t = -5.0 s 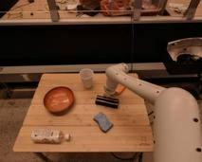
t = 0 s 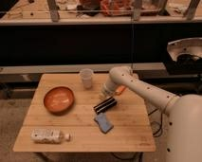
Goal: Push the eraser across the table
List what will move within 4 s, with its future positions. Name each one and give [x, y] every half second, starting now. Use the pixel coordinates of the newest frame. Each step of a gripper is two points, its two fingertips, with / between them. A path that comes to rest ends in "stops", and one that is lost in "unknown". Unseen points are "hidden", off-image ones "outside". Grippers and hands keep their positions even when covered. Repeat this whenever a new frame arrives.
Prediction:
black striped eraser: [105, 105] [105, 105] [105, 105] [105, 105] [105, 106] [114, 112] [122, 119] [128, 124] [128, 124]
blue sponge: [104, 123] [104, 123] [104, 123] [104, 123] [104, 125] [106, 129] [109, 134] [110, 137] [110, 137]
robot's right gripper: [99, 99]/[99, 98] [101, 100]/[101, 99] [100, 101]/[100, 100] [98, 102]/[98, 101] [98, 104]/[98, 103] [99, 111]/[100, 110] [109, 116]/[109, 115] [124, 126]/[125, 125] [135, 135]/[136, 134]

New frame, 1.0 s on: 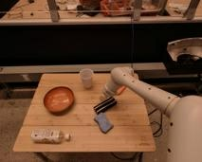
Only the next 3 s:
black striped eraser: [105, 105] [105, 105] [105, 106] [114, 112] [122, 119] [128, 124] [128, 124]
blue sponge: [104, 123] [104, 123] [104, 125] [106, 129] [109, 134] [110, 137] [110, 137]
robot's right gripper: [100, 101]/[100, 100] [98, 102]/[98, 101] [98, 104]/[98, 103] [99, 111]/[100, 110] [109, 116]/[109, 115] [124, 126]/[125, 125] [135, 135]/[136, 134]

